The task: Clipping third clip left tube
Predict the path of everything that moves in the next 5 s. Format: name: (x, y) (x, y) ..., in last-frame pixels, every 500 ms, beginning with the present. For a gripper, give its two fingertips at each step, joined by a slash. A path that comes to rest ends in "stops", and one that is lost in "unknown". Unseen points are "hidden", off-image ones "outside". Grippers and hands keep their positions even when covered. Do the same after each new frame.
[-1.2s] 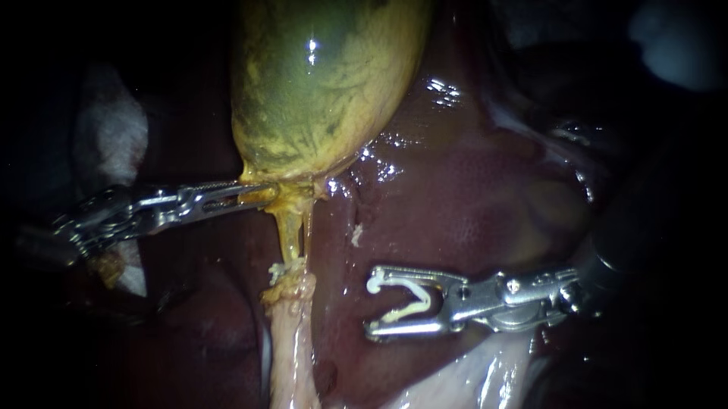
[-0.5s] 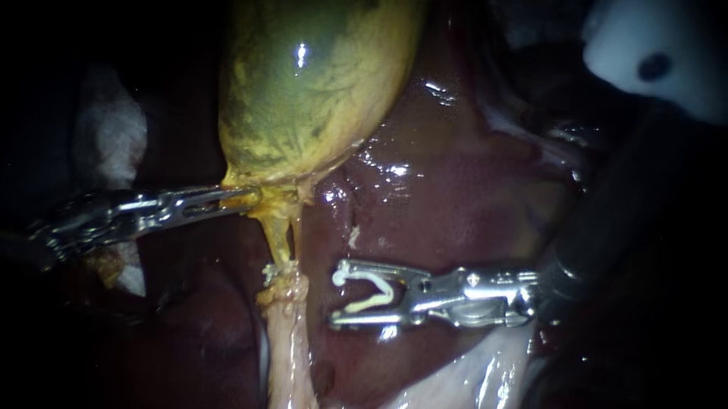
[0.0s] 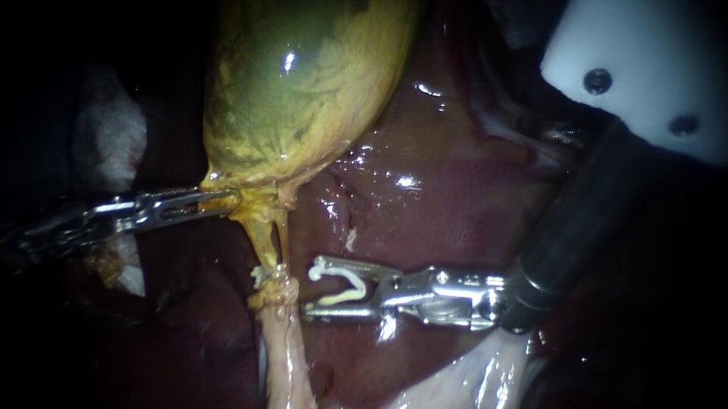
white surgical clip: (339, 282) (320, 270) (299, 259) (286, 250) (283, 246) (280, 246) (284, 243) (287, 236) (284, 237) (280, 237) (271, 239)
left gripper: (239, 192)/(241, 204) (239, 192)/(241, 204) (239, 192)/(241, 204) (239, 192)/(241, 204) (239, 192)/(241, 204) (239, 192)/(241, 204) (239, 192)/(241, 204) (240, 193)/(243, 205) (244, 194)/(246, 206) (248, 195)/(250, 208) (254, 198)/(257, 210)
right gripper: (315, 260)/(304, 310) (298, 249)/(284, 297) (279, 238)/(263, 283) (266, 230)/(250, 272) (265, 228)/(248, 266) (263, 230)/(243, 266) (269, 228)/(247, 263) (273, 222)/(251, 251) (272, 223)/(247, 251) (271, 224)/(243, 251) (256, 227)/(236, 254)

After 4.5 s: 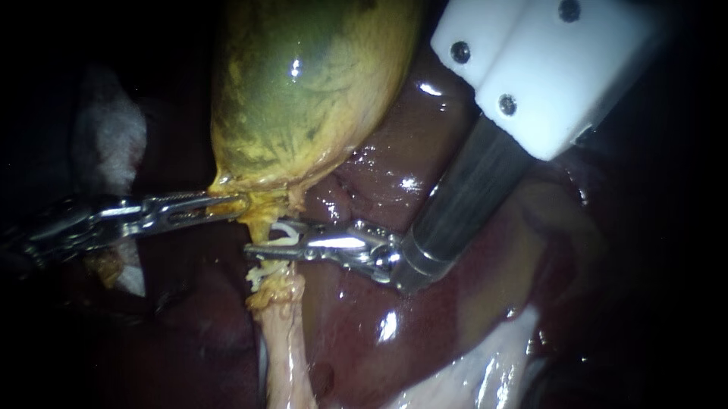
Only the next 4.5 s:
white surgical clip: (280, 237) (271, 239) (264, 241) (267, 240) (270, 240) stops
right gripper: (271, 224)/(243, 251) (256, 227)/(236, 254) (245, 229)/(232, 256) (248, 229)/(235, 255) (250, 228)/(238, 253) (249, 231)/(238, 253) (245, 235)/(239, 250) (245, 236)/(240, 249) (245, 239)/(243, 248) (248, 241)/(246, 250)

